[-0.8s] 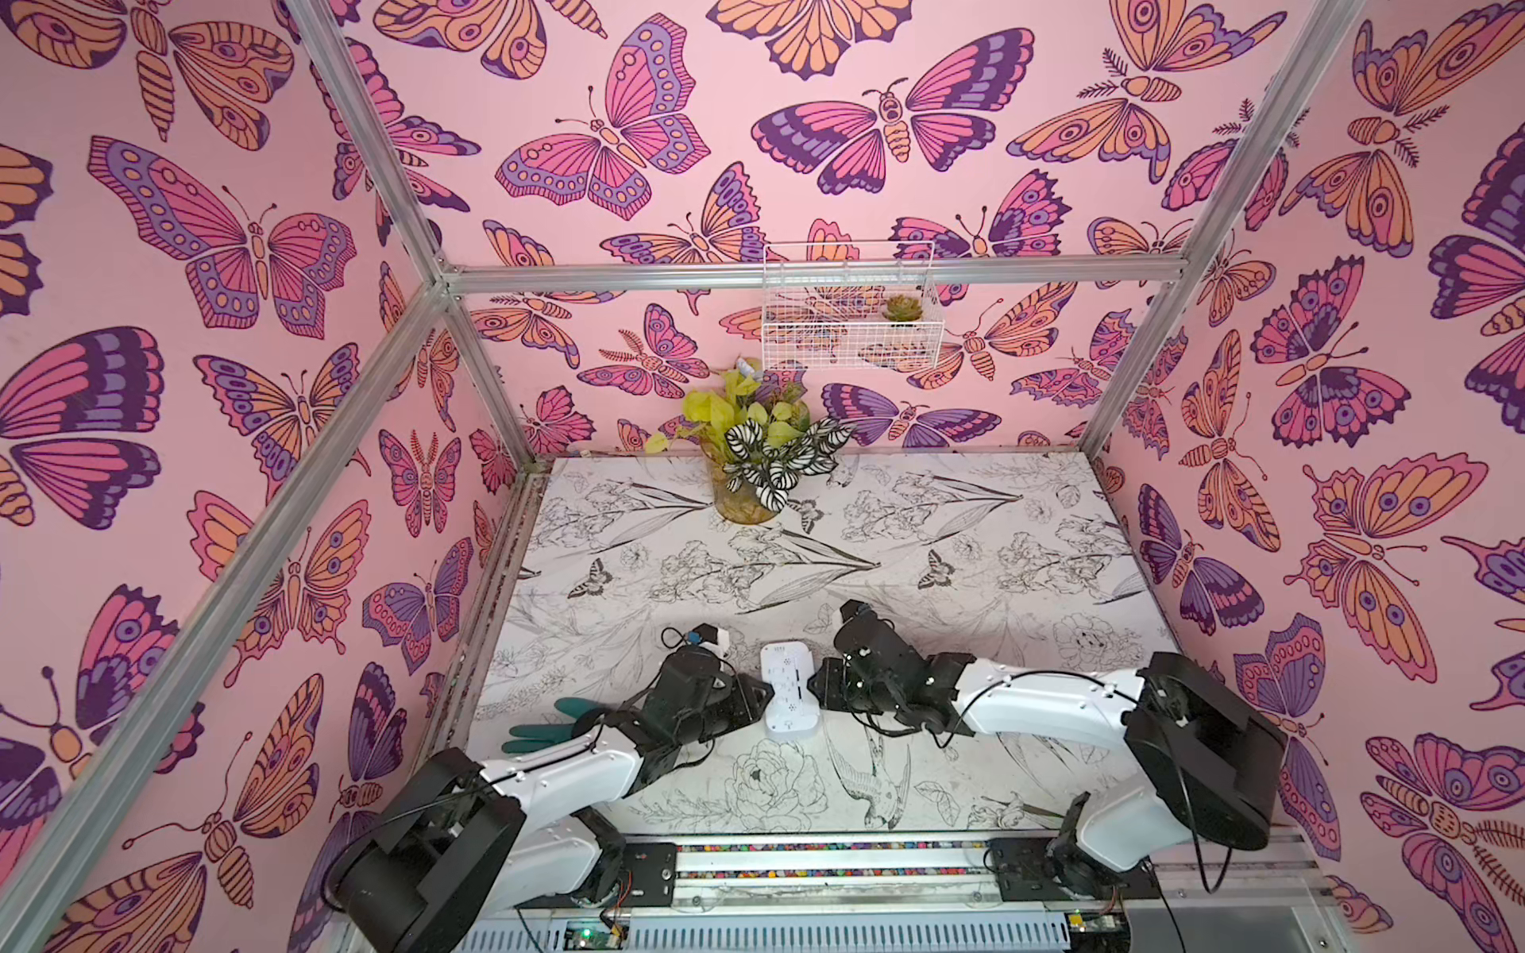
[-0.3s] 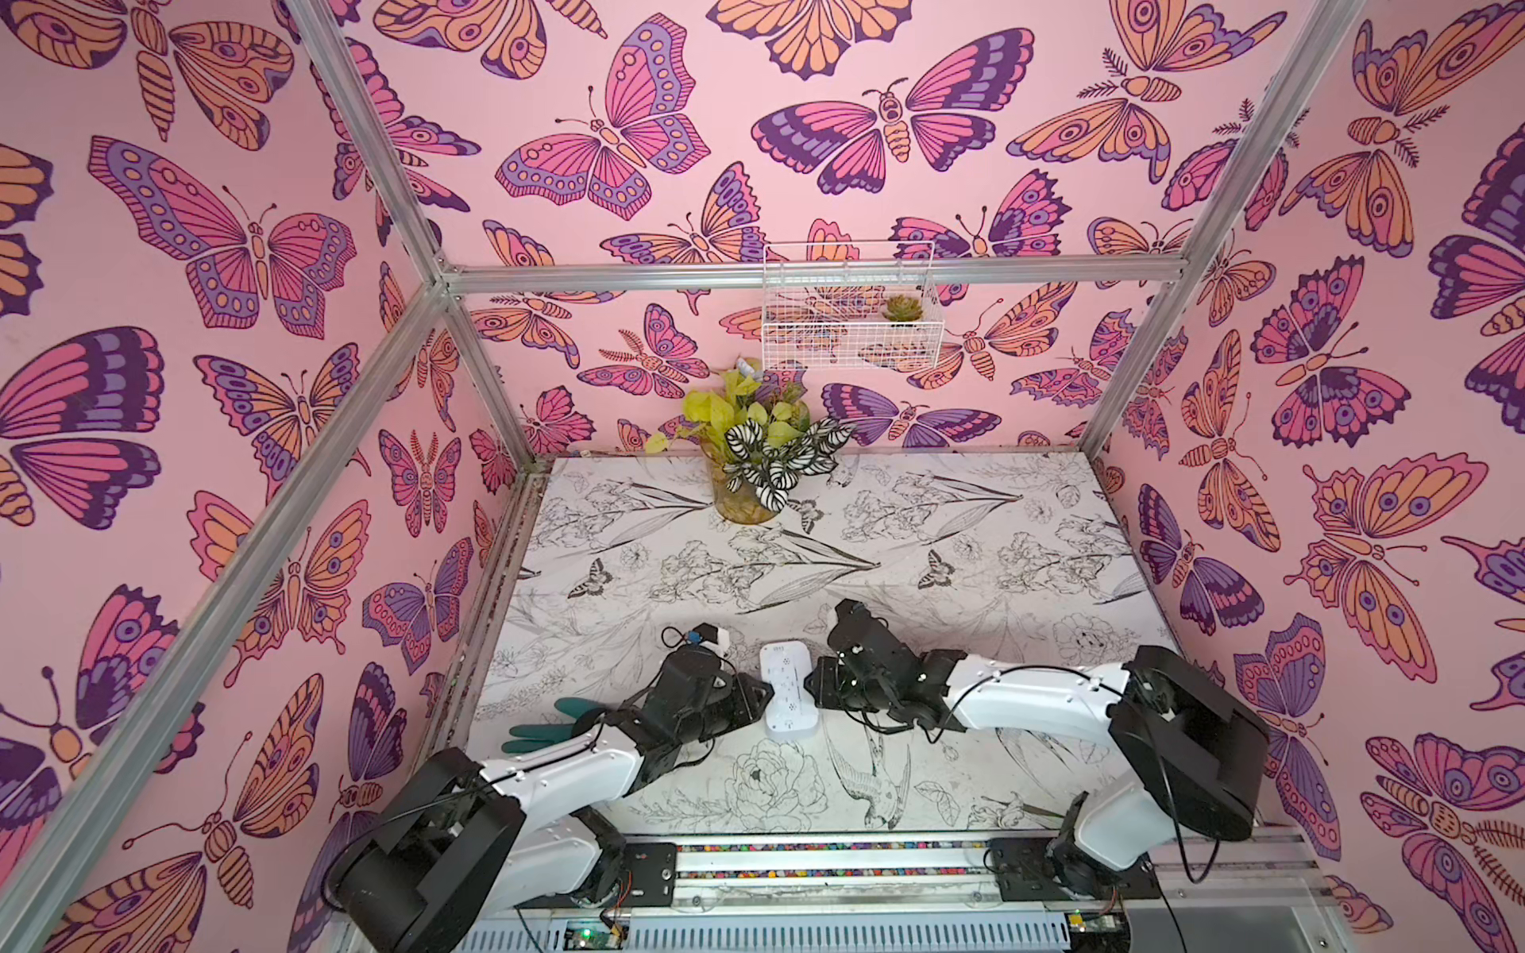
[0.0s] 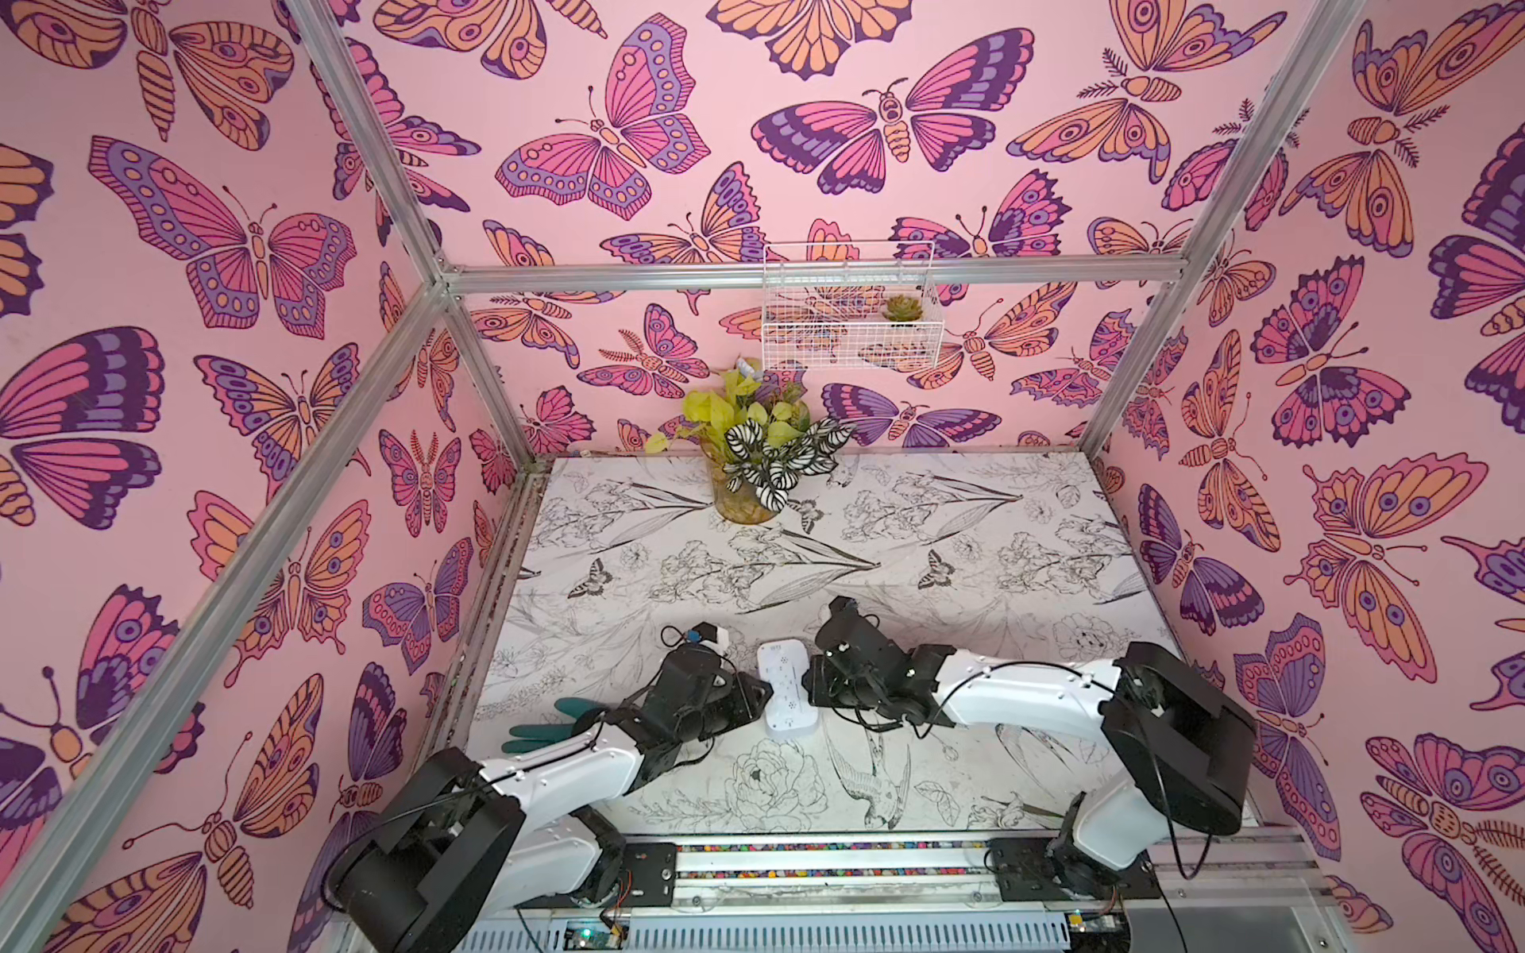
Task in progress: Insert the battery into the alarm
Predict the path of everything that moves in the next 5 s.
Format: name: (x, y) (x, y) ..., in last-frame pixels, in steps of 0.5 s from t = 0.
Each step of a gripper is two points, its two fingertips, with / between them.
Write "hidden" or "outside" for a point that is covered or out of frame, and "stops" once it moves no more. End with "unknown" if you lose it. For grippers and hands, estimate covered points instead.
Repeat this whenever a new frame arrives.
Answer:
robot's left gripper: (761, 695)/(772, 690) (759, 690)/(769, 685) (732, 682)/(755, 673) (689, 696)/(721, 677) (678, 704)/(713, 680) (682, 705)/(718, 682) (725, 686)/(757, 668) (754, 678)/(774, 668) (745, 662)/(771, 655) (740, 651)/(769, 658) (765, 660)/(800, 682)
robot's right gripper: (799, 681)/(807, 682) (792, 674)/(801, 675) (785, 682)/(833, 678) (748, 707)/(808, 694) (756, 708)/(809, 697) (757, 708)/(805, 699) (769, 702)/(811, 696) (763, 704)/(802, 698) (793, 680)/(841, 672) (933, 659)/(993, 668) (971, 660)/(1033, 675)

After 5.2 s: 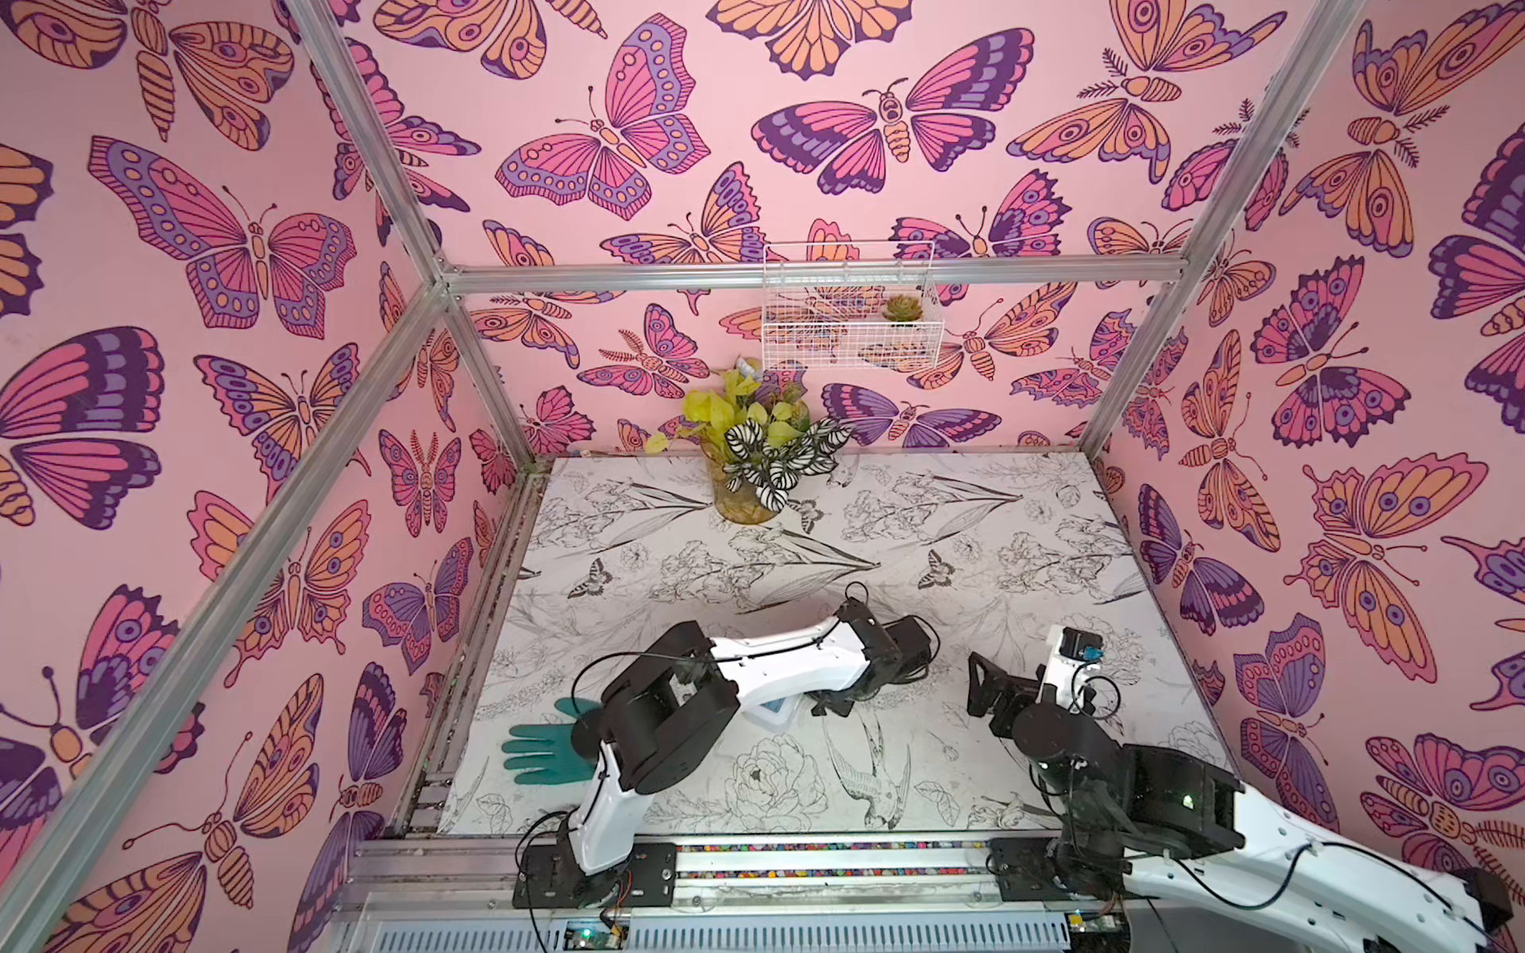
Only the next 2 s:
robot's left gripper: (785, 663)/(824, 686) (688, 591)/(754, 595) (565, 617)/(630, 602) (568, 610)/(629, 601) (580, 587)/(639, 579)
robot's right gripper: (973, 657)/(1036, 672) (988, 608)/(1067, 616) (1036, 590)/(1107, 608) (1002, 579)/(1066, 586) (997, 579)/(1057, 585)

